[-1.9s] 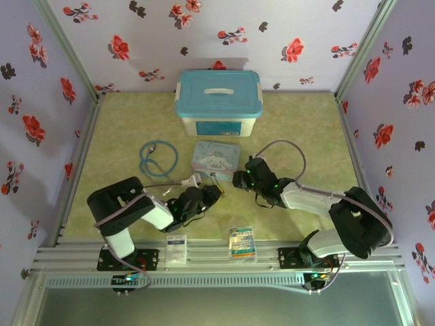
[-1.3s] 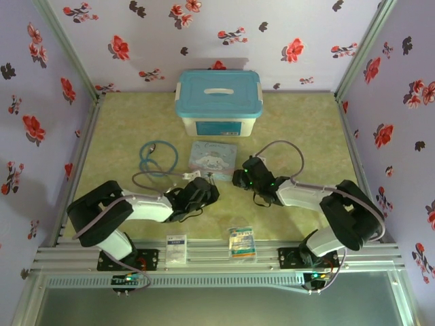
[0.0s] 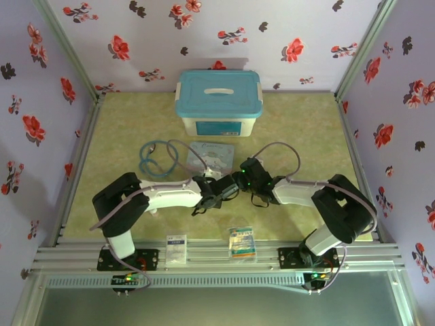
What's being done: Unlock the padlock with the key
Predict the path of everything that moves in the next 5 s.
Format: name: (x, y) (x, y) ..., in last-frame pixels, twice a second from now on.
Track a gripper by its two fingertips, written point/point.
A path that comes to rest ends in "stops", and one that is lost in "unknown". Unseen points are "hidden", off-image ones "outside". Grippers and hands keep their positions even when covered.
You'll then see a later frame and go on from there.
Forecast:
light blue cartoon tin box: (210, 160) (210, 160) (210, 160) (210, 160) (210, 160) (210, 160) (211, 160) (212, 158) (212, 156) (210, 154) (210, 151)
brass padlock: hidden hidden (209, 190) hidden hidden hidden (206, 186) (207, 184) (208, 182) (209, 178) (214, 173)
robot's left gripper: (205, 194)/(212, 195) (210, 194)/(216, 195) (196, 177)/(216, 178) (176, 178)/(197, 173) (173, 185)/(192, 179) (172, 184)/(191, 178) (169, 171)/(189, 164) (180, 158)/(194, 158) (185, 155)/(194, 156) stops
robot's right gripper: (236, 179)/(248, 181) (236, 178)/(248, 181) (237, 181)/(252, 183) (208, 189)/(226, 190) (205, 192)/(221, 193) (210, 191)/(220, 192) (213, 190)/(219, 191) (213, 189)/(218, 191) (212, 185)/(217, 188) (211, 179)/(215, 183) (216, 175)/(219, 179)

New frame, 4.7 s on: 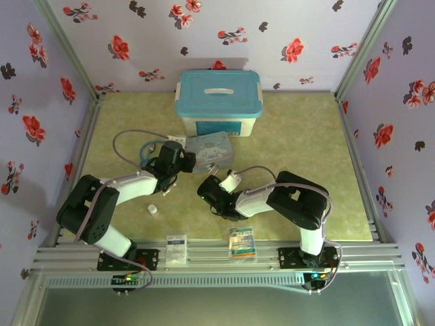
light blue cartoon tin box: (209, 152) (211, 151) (211, 151) (213, 150) (214, 149) (215, 149) (217, 149) (220, 147) stops
brass padlock: (210, 175) (215, 171) (216, 172) (217, 171) (219, 169) (220, 167) (223, 167) (225, 164) (228, 165) (228, 166) hidden
robot's left gripper: (186, 155)/(192, 156) (186, 155)/(192, 155) (181, 154)/(196, 151) (190, 152)/(198, 150) (191, 148)/(198, 147) (181, 154)/(197, 151) (194, 149)/(203, 147) (194, 146)/(201, 145) (192, 145)/(200, 144) (184, 151)/(199, 149) (191, 144)/(210, 142)
robot's right gripper: (212, 178)/(216, 181) (217, 174)/(221, 177) (218, 174)/(221, 178) (220, 174)/(223, 177) (222, 170)/(226, 173) (216, 170)/(220, 173) (228, 169)/(231, 172) (228, 165)/(232, 168) (238, 166)/(239, 167) (248, 157)/(254, 162) (224, 171)/(238, 168)

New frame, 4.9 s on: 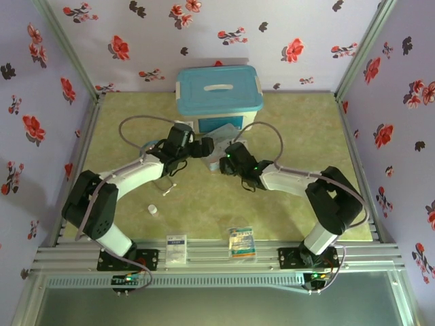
robot's left gripper: (190, 144)/(209, 142) (191, 148)/(209, 147) (193, 147)/(210, 145) (192, 146)/(208, 144) (192, 145)/(208, 144) (191, 145)/(207, 144) (188, 145)/(206, 144) (181, 150)/(199, 149) (178, 159)/(196, 157) (178, 162)/(196, 160) (179, 163)/(196, 162)
robot's right gripper: (226, 162)/(240, 160) (225, 175)/(238, 170) (224, 169)/(231, 167) (230, 165)/(234, 165) (233, 161)/(236, 162) (236, 167)/(236, 167) (233, 165)/(245, 168) (231, 160)/(242, 164) (232, 160)/(240, 163) (244, 172)/(254, 174) (238, 169)/(250, 168)

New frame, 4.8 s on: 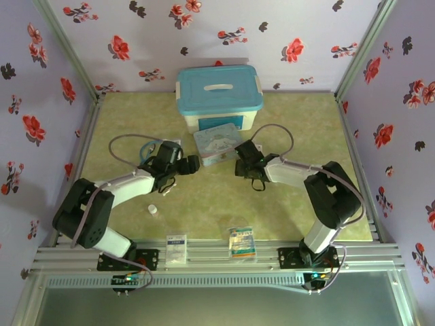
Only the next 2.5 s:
brass padlock: hidden hidden (247, 173) (256, 178) (265, 183) (273, 188)
small key: hidden hidden (249, 181) (258, 187) (267, 193) (275, 198)
robot's left gripper: (178, 162)/(195, 160) (178, 166)/(196, 164) (176, 167)/(193, 165) (171, 170)/(189, 169) (164, 173)/(184, 171) (110, 158)/(135, 151)
robot's right gripper: (241, 169)/(254, 170) (239, 171)/(249, 169) (245, 174)/(252, 173) (267, 189)/(274, 188) (270, 191)/(281, 188) (300, 150)/(326, 156)

